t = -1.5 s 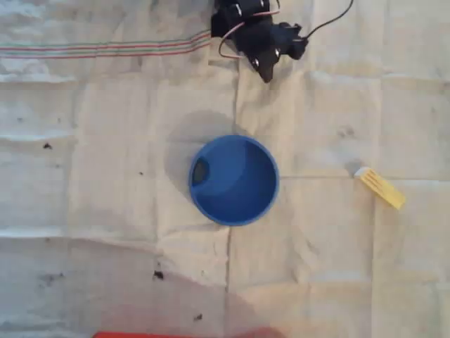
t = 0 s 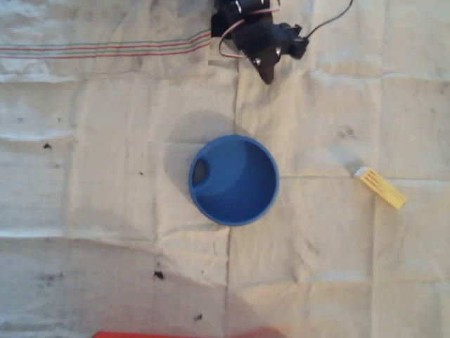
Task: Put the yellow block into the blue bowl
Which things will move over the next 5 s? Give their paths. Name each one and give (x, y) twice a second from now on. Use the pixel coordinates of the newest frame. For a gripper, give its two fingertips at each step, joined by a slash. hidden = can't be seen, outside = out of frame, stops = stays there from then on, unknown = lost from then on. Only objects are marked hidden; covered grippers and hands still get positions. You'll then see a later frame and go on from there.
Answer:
yellow block: (380, 187) (380, 187) (380, 187) (380, 187) (380, 187) (380, 187) (380, 187) (380, 188) (379, 190) (373, 195) (372, 196)
gripper: (266, 81)/(266, 81) (280, 88)/(280, 89) (312, 149)/(313, 150) (360, 172)/(360, 172) (362, 186)/(378, 180) (370, 178)/(390, 169) (369, 179)/(389, 170) (360, 185)/(381, 177) (362, 191)/(383, 182) (360, 191)/(362, 190) (361, 190)/(362, 190)

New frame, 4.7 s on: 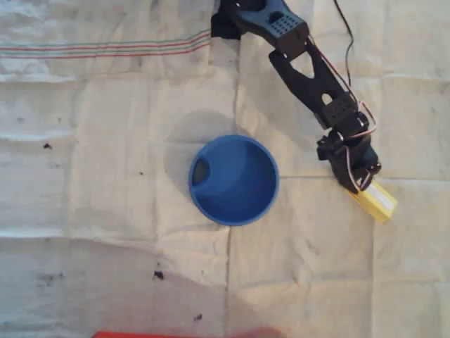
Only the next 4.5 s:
yellow block: (371, 197) (375, 193) (380, 187) (381, 187) (382, 187) (382, 187) (378, 189) (376, 191) (360, 206) (319, 192)
gripper: (360, 191)/(361, 191) (371, 186)/(371, 186) (384, 176)/(385, 175) (380, 180)/(397, 171) (368, 189)/(385, 182) (368, 189)/(384, 182) (368, 189)/(383, 183) (365, 187)/(370, 185) (355, 205)/(361, 204) (318, 184)/(326, 184)

